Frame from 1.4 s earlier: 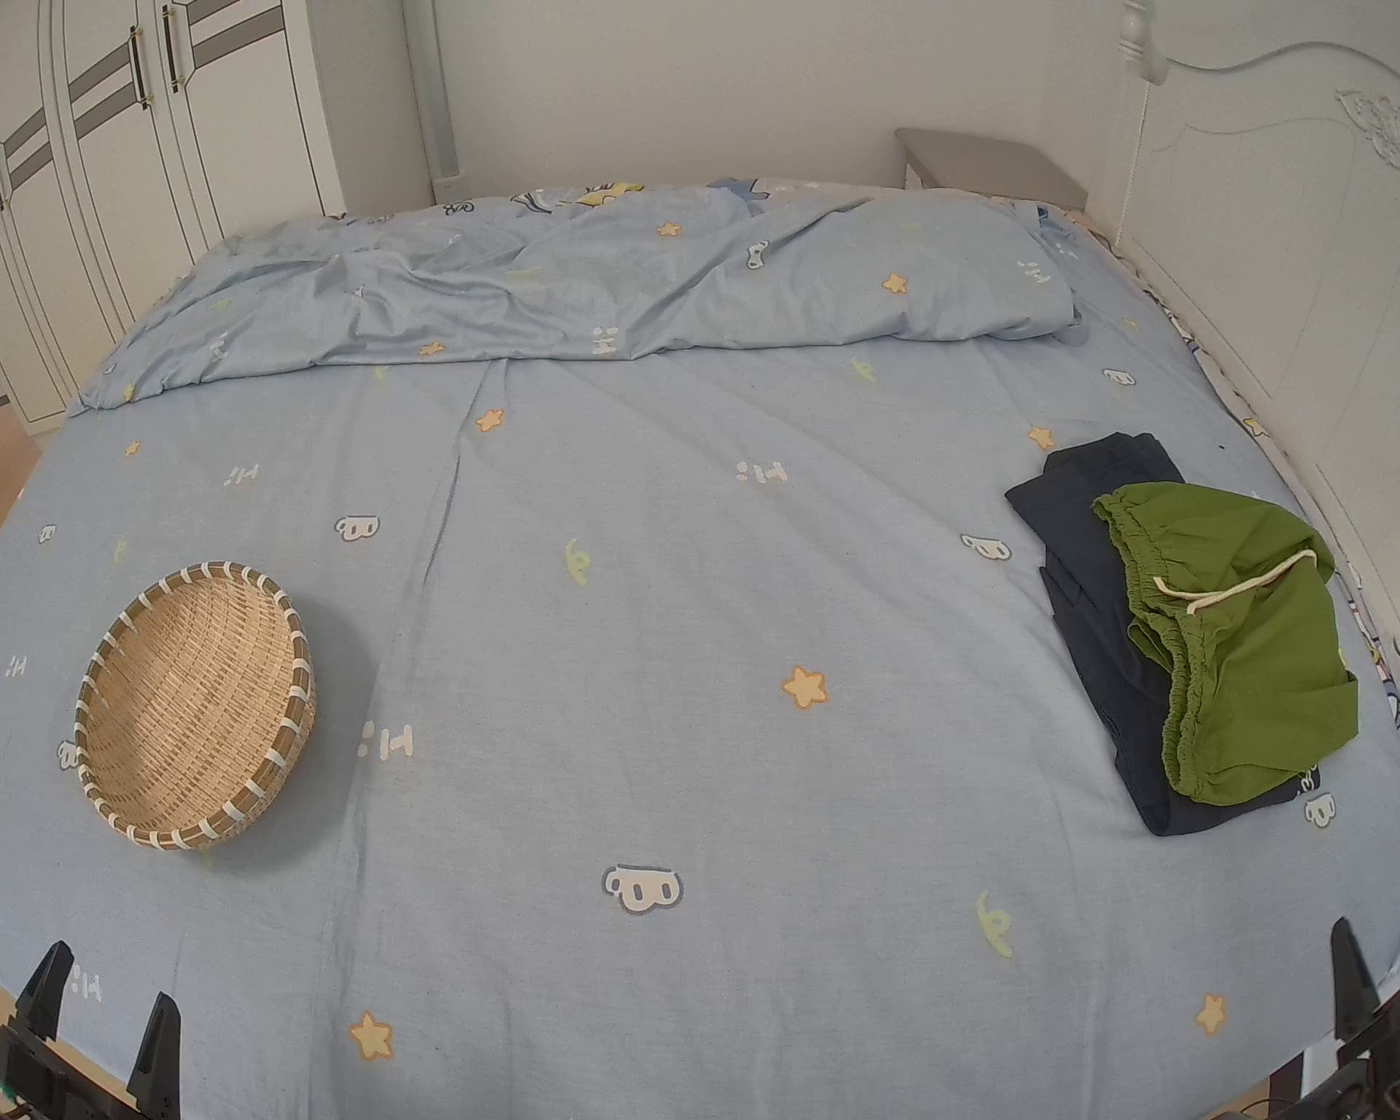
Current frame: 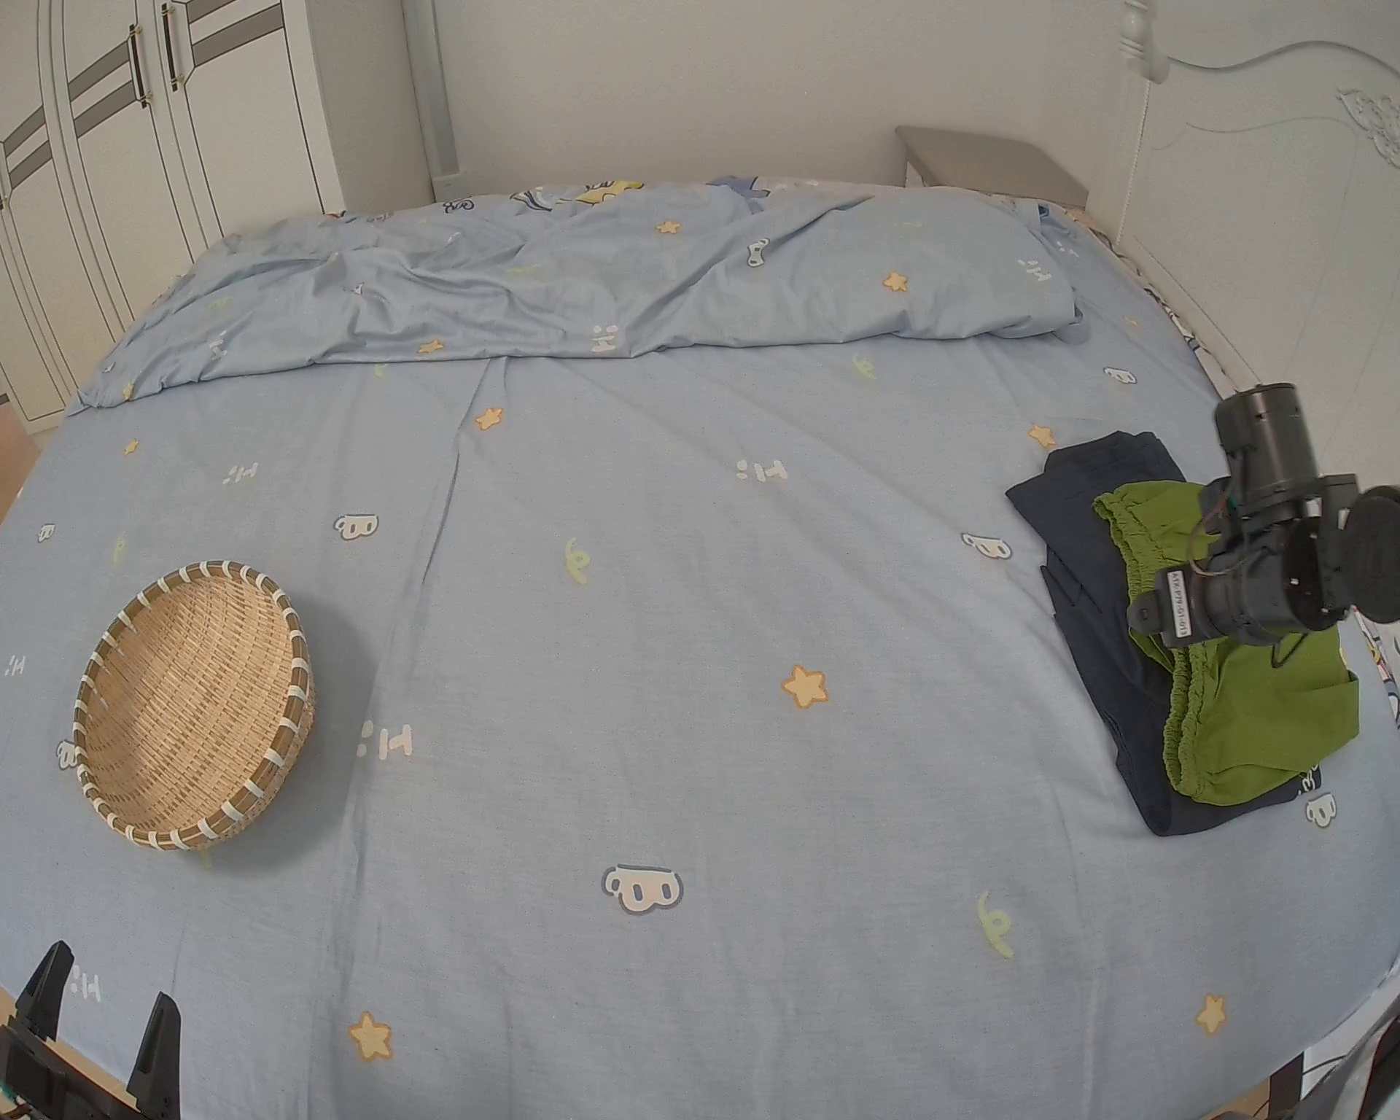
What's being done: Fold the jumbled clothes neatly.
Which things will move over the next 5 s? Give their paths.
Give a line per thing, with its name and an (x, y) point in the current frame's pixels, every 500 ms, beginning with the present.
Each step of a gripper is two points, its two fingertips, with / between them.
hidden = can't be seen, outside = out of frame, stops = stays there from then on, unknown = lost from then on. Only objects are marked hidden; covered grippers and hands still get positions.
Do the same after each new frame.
green drawstring shorts: (1236, 639) (1236, 639) (1236, 640) (1236, 641) (1217, 642) (1114, 662) (940, 710) (877, 720) stops
robot's left gripper: (61, 938)/(160, 991) (61, 938)/(160, 992) (61, 938)/(160, 991) (61, 938)/(160, 991) (61, 938)/(160, 991) (61, 938)/(160, 991) (61, 938)/(160, 991) (61, 938)/(160, 992) (52, 930)/(149, 984) (37, 817)/(101, 897) (279, 781)/(352, 799)
robot's right gripper: (1128, 613)/(1226, 585) (1119, 634)/(1212, 604) (1128, 642)/(1217, 613) (1165, 628)/(1174, 625) (1158, 585)/(1167, 582) (991, 557)/(1003, 557) (677, 556)/(692, 558) (567, 719)/(612, 722) (557, 726)/(715, 735) (716, 486)/(857, 561) (955, 498)/(1042, 576)

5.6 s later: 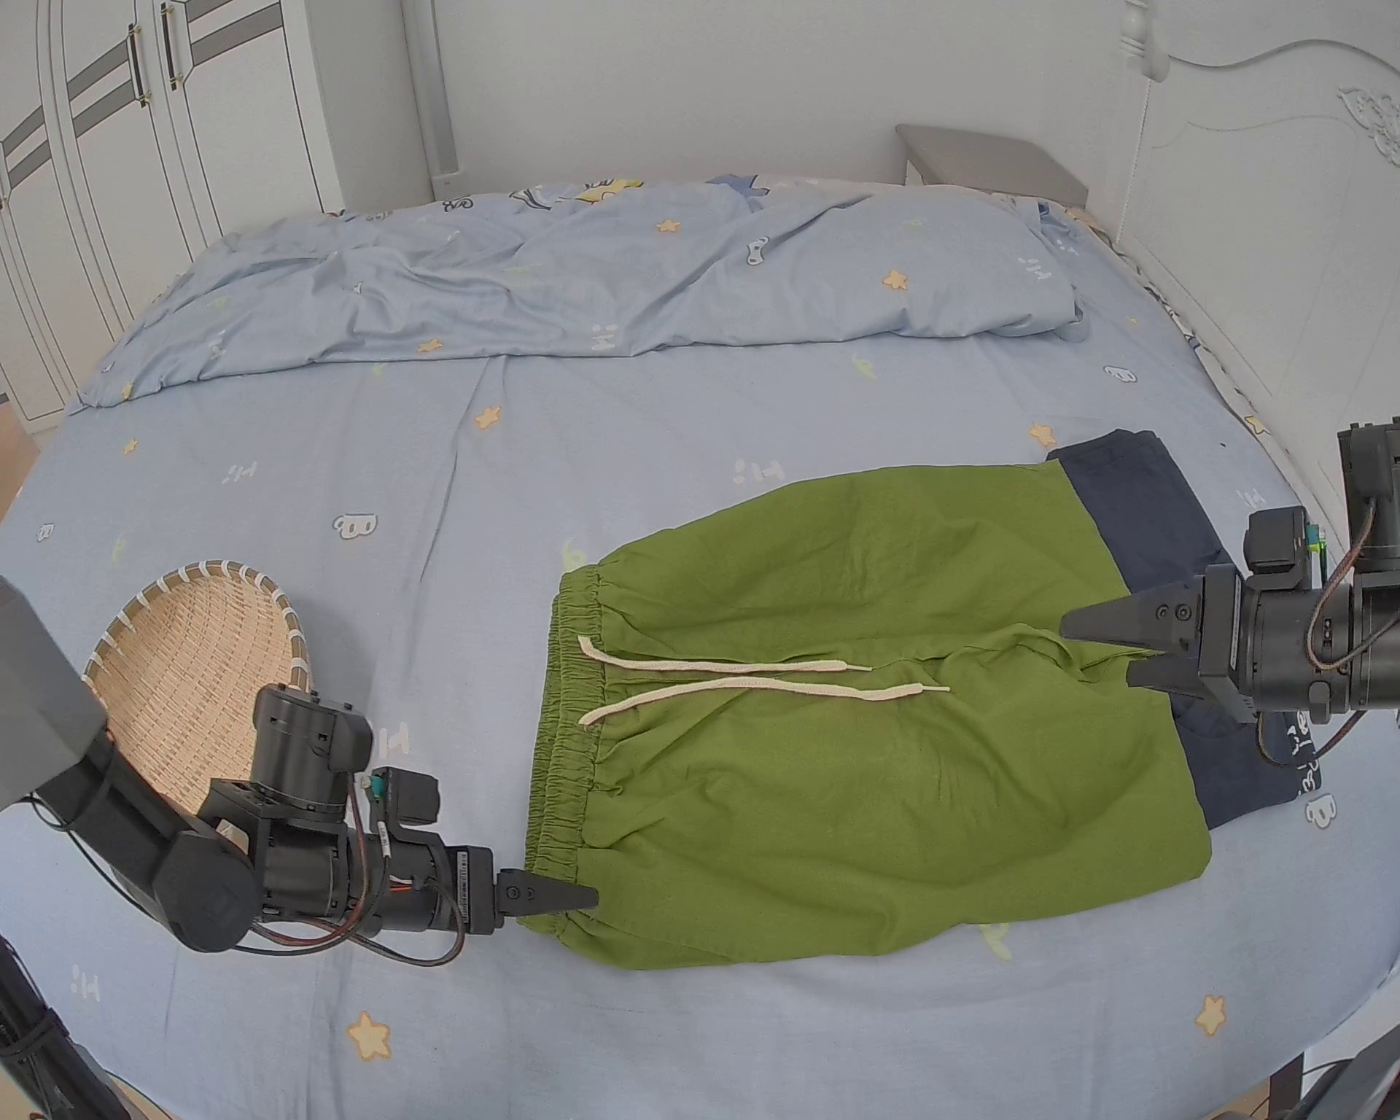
green drawstring shorts: (871, 720) (868, 720) (848, 724) (802, 733) (783, 737) (783, 735) (783, 733) (777, 704) (790, 731) (773, 800) (749, 838)
robot's left gripper: (503, 885)/(585, 888) (553, 884)/(603, 881) (497, 856)/(505, 853) (380, 814)/(384, 809) (375, 790)/(379, 785) (375, 785)/(379, 780) (374, 784)/(379, 779) (374, 783)/(378, 778) (375, 786)/(380, 781) (380, 918)/(384, 915) (352, 1003)/(357, 1000)
robot's right gripper: (1058, 628)/(1122, 671) (1065, 636)/(1129, 678) (1057, 646)/(1122, 687) (1061, 738)/(1129, 762) (1042, 829)/(1105, 842) (1022, 861)/(1084, 868) (1046, 852)/(1050, 853) (1062, 756)/(1066, 758) (1095, 830)/(1098, 832) (1127, 951)/(1130, 951) (1105, 956)/(1108, 955)

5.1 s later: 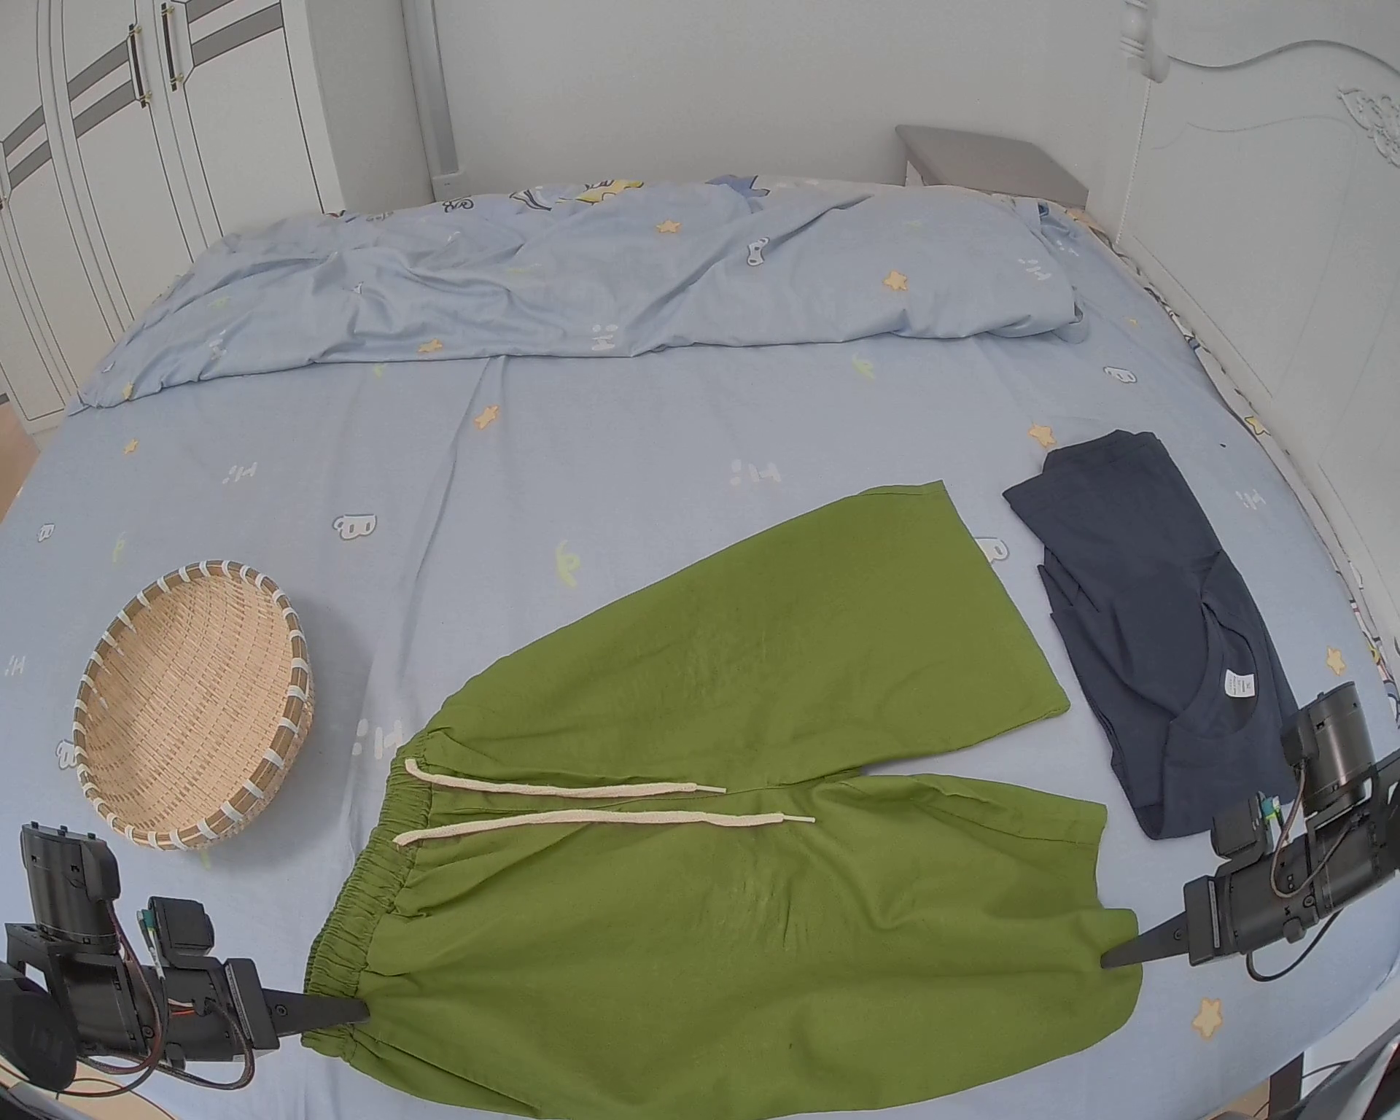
green drawstring shorts: (744, 844) (744, 849) (745, 853) (746, 857) (746, 857) (746, 857) (746, 857) (746, 857) (748, 857) (754, 872) (763, 891)
robot's left gripper: (351, 1002)/(356, 1000) (364, 1043)/(371, 1042) (369, 1084)/(376, 1084) (347, 1086)/(398, 1087) (299, 998)/(349, 970) (274, 710)/(318, 645) (354, 587)/(403, 510) (384, 620)/(436, 546) (389, 629)/(440, 556) (403, 643)/(456, 571) (458, 704)/(518, 637)
robot's right gripper: (1099, 958)/(1102, 958) (1081, 981)/(1085, 980) (1085, 982)/(1088, 981) (1067, 989)/(1093, 988) (1063, 949)/(1119, 943) (1083, 738)/(1135, 751) (1000, 658)/(1056, 692) (972, 684)/(1029, 717) (1004, 702)/(1008, 705) (1040, 735)/(1045, 738) (1098, 830)/(1103, 832)

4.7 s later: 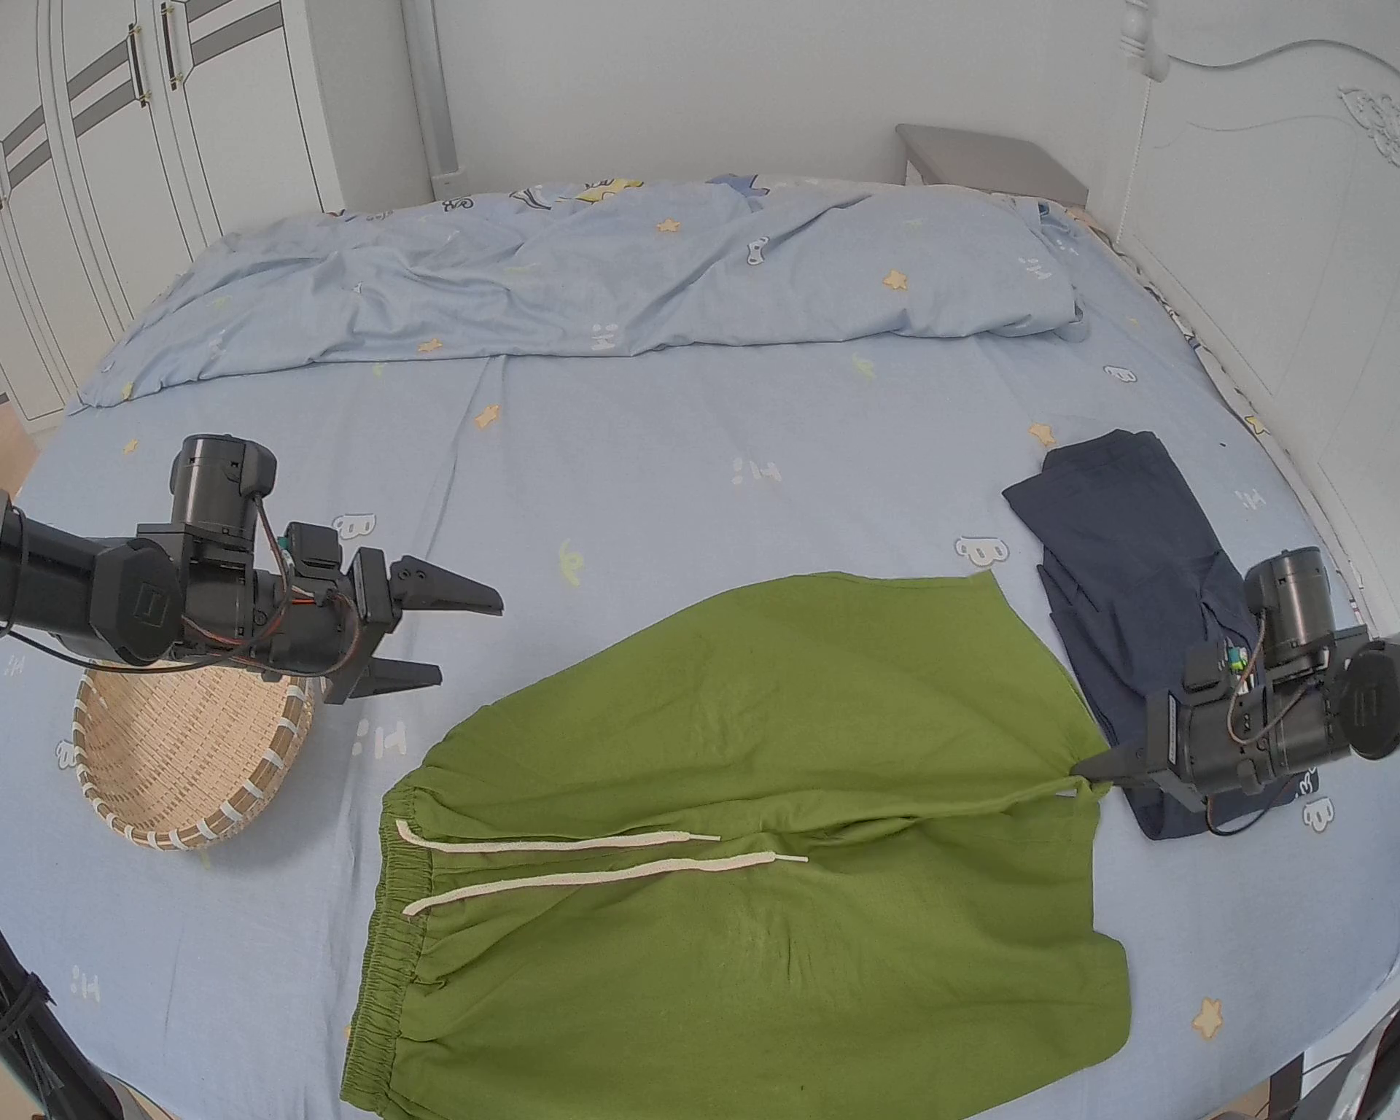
green drawstring shorts: (757, 879) (766, 899) (779, 917) (792, 929) (802, 938) (812, 943) (807, 939) stops
robot's left gripper: (433, 667)/(489, 597) (461, 713)/(521, 646) (485, 754)/(549, 689) (496, 787)/(564, 724) (498, 819)/(569, 754) (524, 800)/(528, 797) (476, 726)/(479, 722) (476, 748)/(479, 744) (454, 834)/(526, 758) (492, 851)/(570, 781) (528, 813)/(534, 807)
robot's right gripper: (1068, 774)/(1072, 776) (1122, 848)/(1126, 850) (1166, 893)/(1170, 894) (1200, 975)/(1204, 975) (1217, 991)/(1220, 991) (1216, 987)/(1220, 987) (1227, 931)/(1230, 931) (1216, 917)/(1220, 917) (1211, 927)/(1214, 927) (1209, 933)/(1212, 932) (1206, 938)/(1210, 938)

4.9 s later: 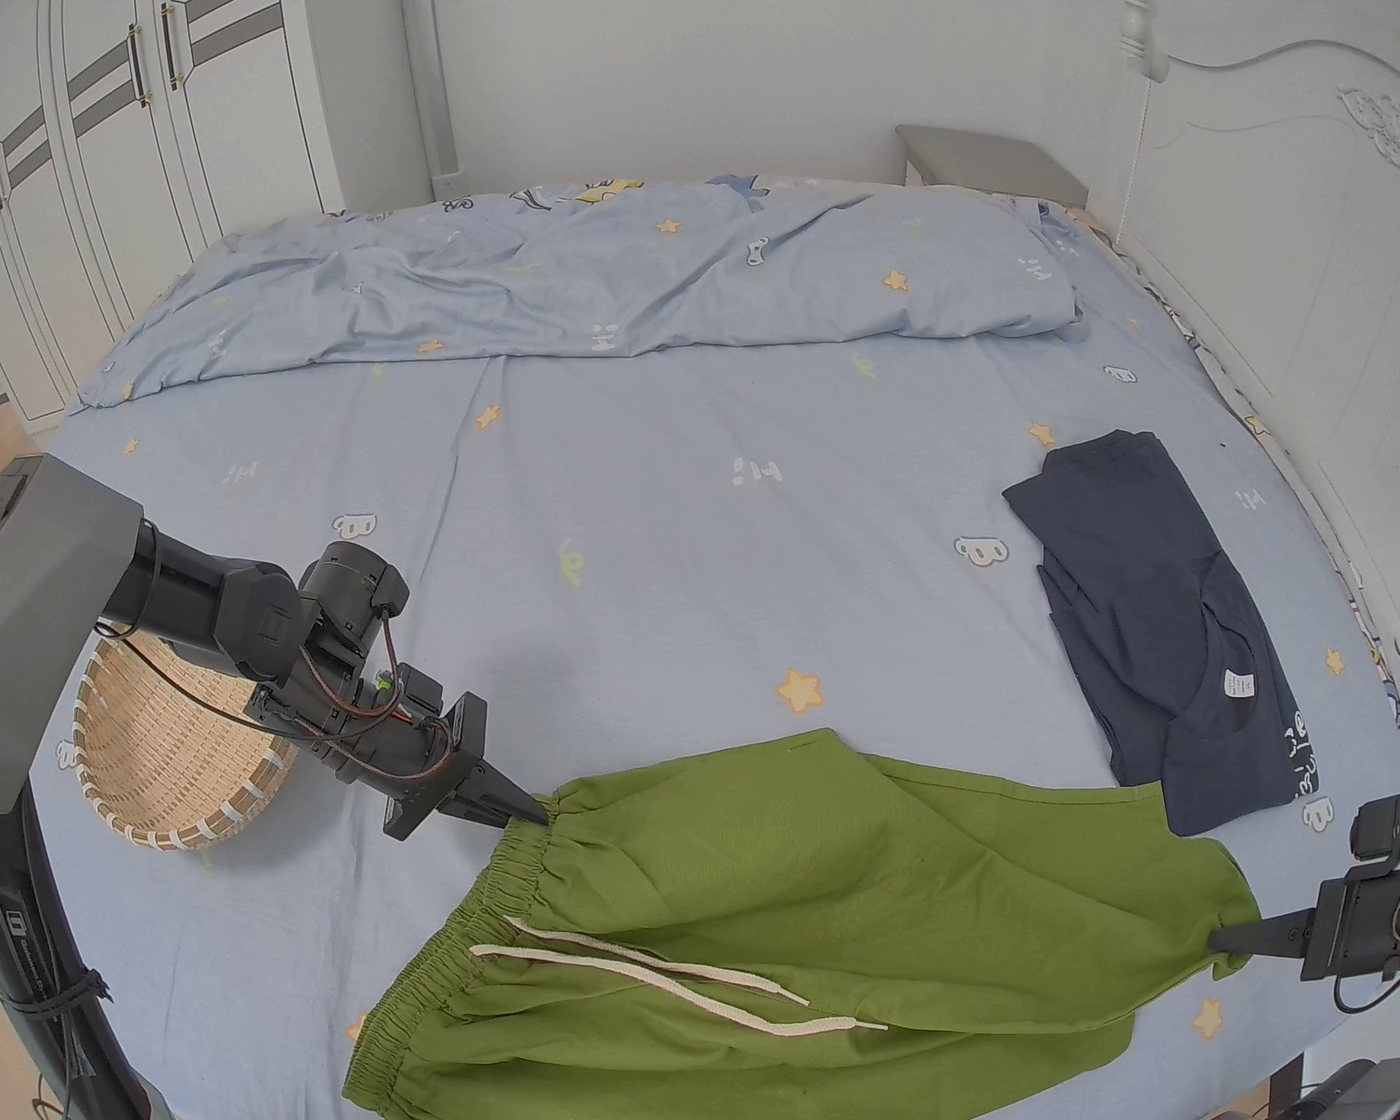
green drawstring shorts: (803, 941) (777, 902) (752, 864) (734, 836) (723, 819) (721, 826) (718, 833) (715, 838) (715, 838) (715, 838) (718, 827)
robot's left gripper: (531, 815)/(537, 810) (473, 730)/(479, 724) (430, 621)/(435, 615) (368, 558)/(372, 552) (357, 561)/(361, 554) (365, 573)/(369, 567) stops
robot's right gripper: (1206, 938)/(1210, 938) (1215, 873)/(1219, 873) (1149, 690)/(1153, 691) (1050, 590)/(1054, 592) (1016, 684)/(1020, 685) (1020, 848)/(1029, 848) (995, 807)/(1054, 810) (959, 610)/(1020, 620) (930, 639)/(988, 645) (914, 647)/(969, 651) (941, 650)/(945, 651)

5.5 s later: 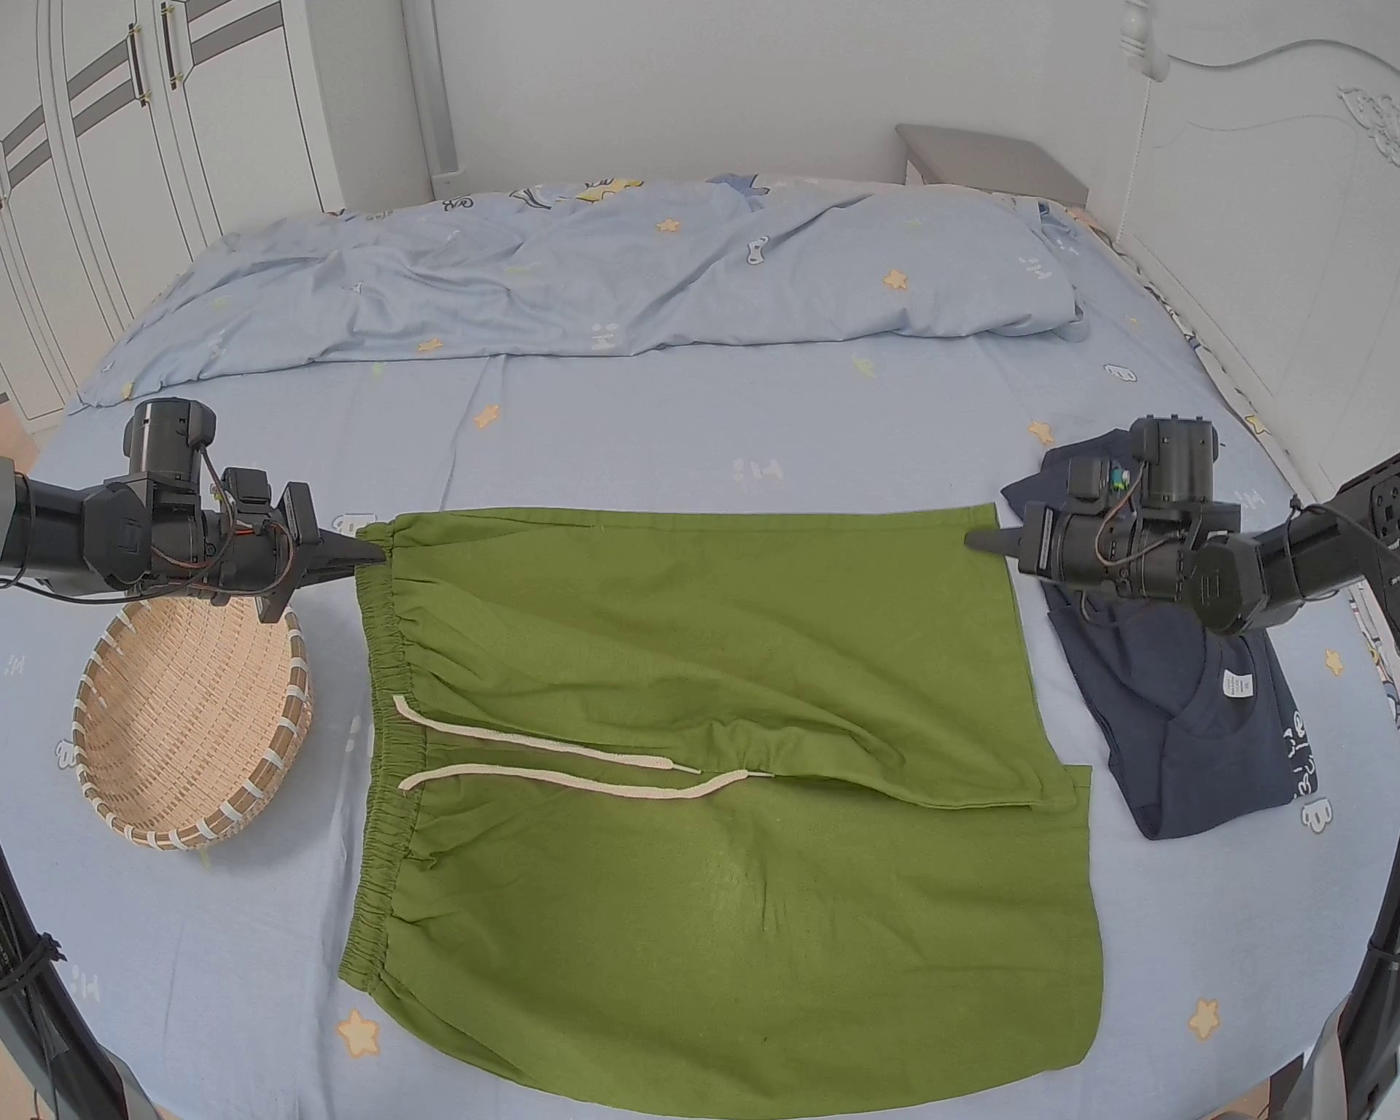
green drawstring shorts: (724, 798) (732, 763) (728, 772) (728, 787) stops
robot's left gripper: (369, 555)/(373, 549) (385, 531)/(389, 526) (387, 549)/(405, 526) (373, 559)/(422, 498) (352, 662)/(404, 593) (331, 919)/(383, 865) (339, 987)/(390, 942) (352, 969)/(404, 923) (356, 930)/(406, 890) (371, 916)/(398, 897) (359, 956)/(364, 953)
robot's right gripper: (962, 538)/(966, 539) (966, 440)/(971, 442) (951, 461)/(973, 467) (942, 462)/(1001, 482) (1016, 570)/(1076, 593) (1077, 738)/(1134, 748) (1084, 796)/(1139, 794) (1075, 805)/(1131, 799) (1075, 805)/(1130, 799) (1074, 807)/(1130, 801) (1067, 845)/(1124, 835)

